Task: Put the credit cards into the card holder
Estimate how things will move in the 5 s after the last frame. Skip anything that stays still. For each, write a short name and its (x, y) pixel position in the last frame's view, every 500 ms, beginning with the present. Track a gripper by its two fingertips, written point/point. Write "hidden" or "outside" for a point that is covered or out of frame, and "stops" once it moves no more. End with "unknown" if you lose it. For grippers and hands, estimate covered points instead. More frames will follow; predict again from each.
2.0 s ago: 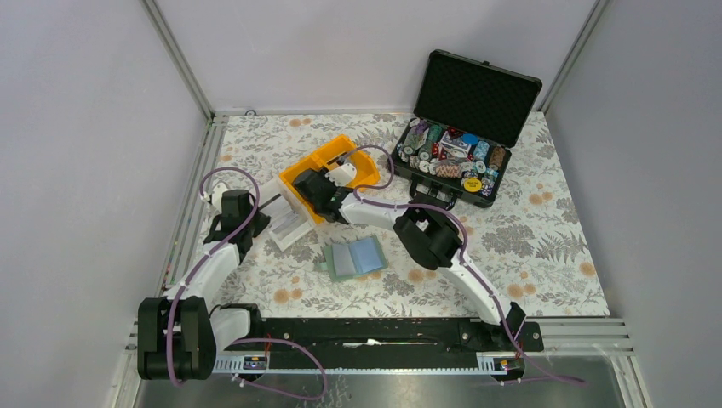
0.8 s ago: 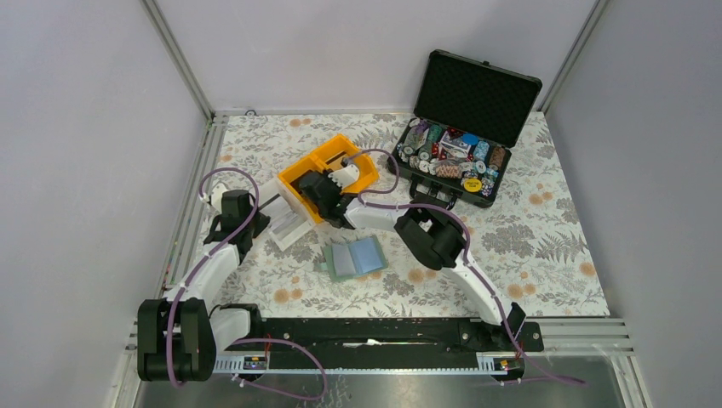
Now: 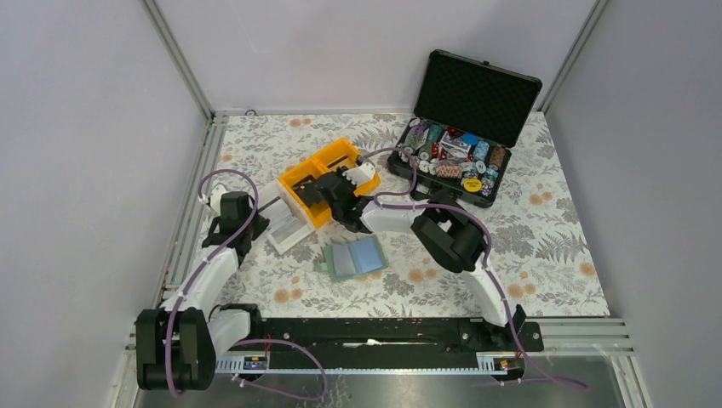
white plastic bin: (283, 221) (283, 221) (283, 221) (283, 221) (283, 221) (283, 221) (284, 221) (284, 222) (283, 223) (276, 216) (275, 207)
robot's left gripper: (259, 222)/(262, 219) (259, 221)/(261, 219) (259, 221)/(261, 219) (260, 221)/(262, 218) (260, 221)/(263, 218) (260, 221)/(263, 219) (261, 221)/(263, 219) (261, 223)/(264, 220) (259, 223)/(262, 220) (251, 217)/(254, 215) (256, 202)/(259, 200)
robot's right gripper: (325, 177)/(325, 177) (325, 185)/(328, 187) (320, 187)/(326, 190) (319, 191)/(328, 194) (316, 190)/(327, 195) (311, 187)/(323, 194) (311, 190)/(319, 195) (319, 195)/(319, 195) (326, 196)/(326, 196) (327, 197)/(327, 197) (327, 190)/(337, 189)

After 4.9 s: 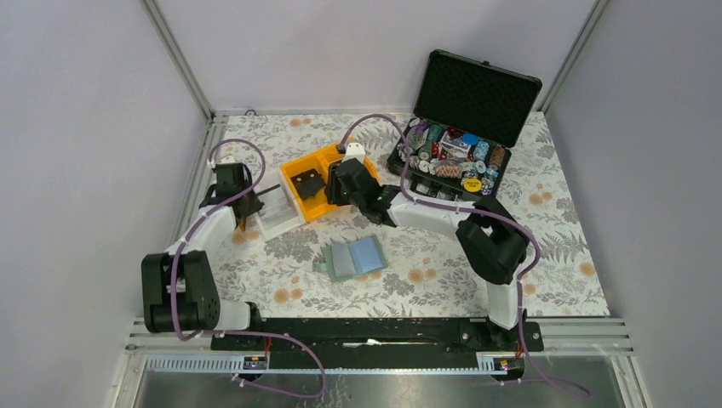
orange two-compartment bin: (329, 180) (338, 184) (339, 184) (339, 184) (340, 185) (343, 188) (345, 189) (346, 188) (344, 186) stops
white plastic bin: (274, 207) (279, 204) (279, 204) (279, 204) (279, 203) (279, 199) (280, 196) stops
black credit card: (308, 184) (317, 186) hidden hidden hidden hidden hidden hidden (319, 186) (318, 182) (323, 180)
black credit card: (308, 184) (317, 186) hidden hidden hidden hidden hidden hidden (319, 186) (318, 182) (324, 180)
robot's left gripper: (253, 206)/(257, 205) (250, 197)/(268, 190) (231, 173)/(261, 158) (241, 192)/(271, 178) (245, 213)/(269, 194) (254, 204)/(262, 198) (257, 200)/(263, 196) (258, 200)/(263, 196) (257, 200)/(262, 197) (255, 201)/(261, 198) (241, 189)/(264, 173)
robot's right gripper: (326, 191)/(335, 190) (334, 200)/(349, 194) (313, 188)/(332, 176) (308, 194)/(324, 175) (310, 199)/(322, 179) (313, 207)/(323, 185) (322, 198)/(326, 189) (329, 193)/(331, 191) (336, 184)/(336, 184) (337, 185)/(337, 185) (349, 180)/(349, 180)

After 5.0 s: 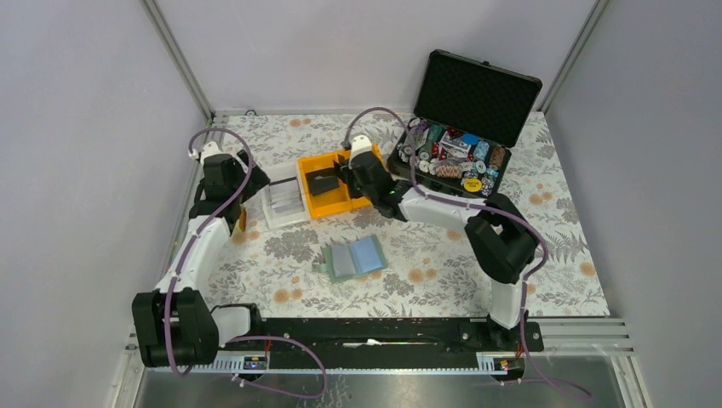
black credit card: (323, 180) (337, 176) (332, 182) (328, 188) (330, 202) (333, 212) (334, 216) (340, 241) (350, 282) (354, 299) (354, 299)
black credit card: (323, 180) (338, 177) (333, 182) (328, 188) (330, 200) (334, 209) (335, 211) (344, 210) (359, 209) (360, 217) (354, 228)
robot's left gripper: (240, 190)/(263, 173) (286, 190)/(304, 181) (301, 187)/(313, 185) (320, 193)/(321, 194) (323, 201)/(323, 201) (327, 213)/(327, 213) (328, 214)/(328, 214) (328, 213)/(328, 213) (326, 209)/(327, 210) (334, 215)/(342, 221) (347, 220)/(349, 224)
robot's right gripper: (348, 180)/(348, 180) (346, 190)/(346, 190) (338, 193)/(338, 193) (337, 205)/(337, 205) (336, 202)/(339, 196) (337, 191)/(337, 191) (338, 195)/(338, 194) (350, 188)/(350, 188) (368, 189)/(368, 189) (363, 199)/(363, 199) (356, 215)/(356, 215)

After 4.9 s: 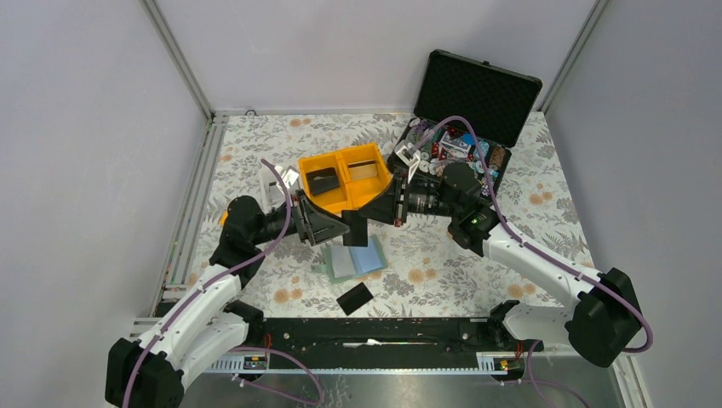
black credit card: (354, 228) (352, 231) (349, 241) (345, 250) (344, 256) stops
robot's left gripper: (345, 220)/(349, 226) (347, 222)/(347, 222) (343, 236)/(343, 236) (340, 246)/(340, 245) (338, 250)/(339, 250) stops
robot's right gripper: (357, 212)/(357, 212) (356, 215)/(364, 207) (373, 227)/(385, 224) (379, 246)/(386, 245) (381, 251)/(386, 251) stops

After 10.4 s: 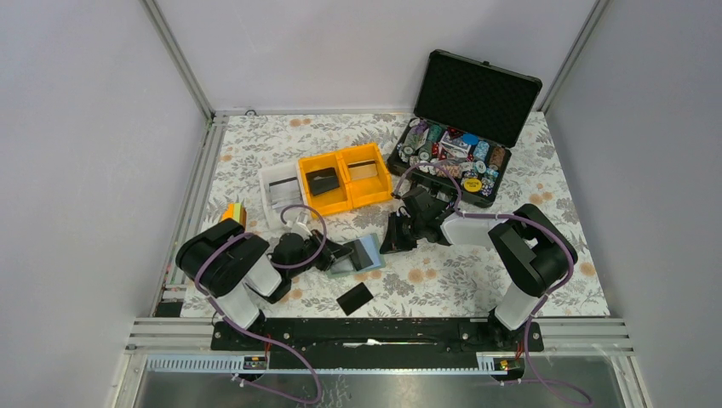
robot's left gripper: (352, 249)/(353, 249) (348, 247)/(353, 244) (346, 249)/(354, 245) (353, 247)/(362, 243) (350, 249)/(362, 246) (354, 252)/(363, 250) (360, 251)/(370, 250) (347, 241)/(370, 239) (314, 252)/(339, 245) (321, 255)/(335, 250) (327, 254)/(331, 252)

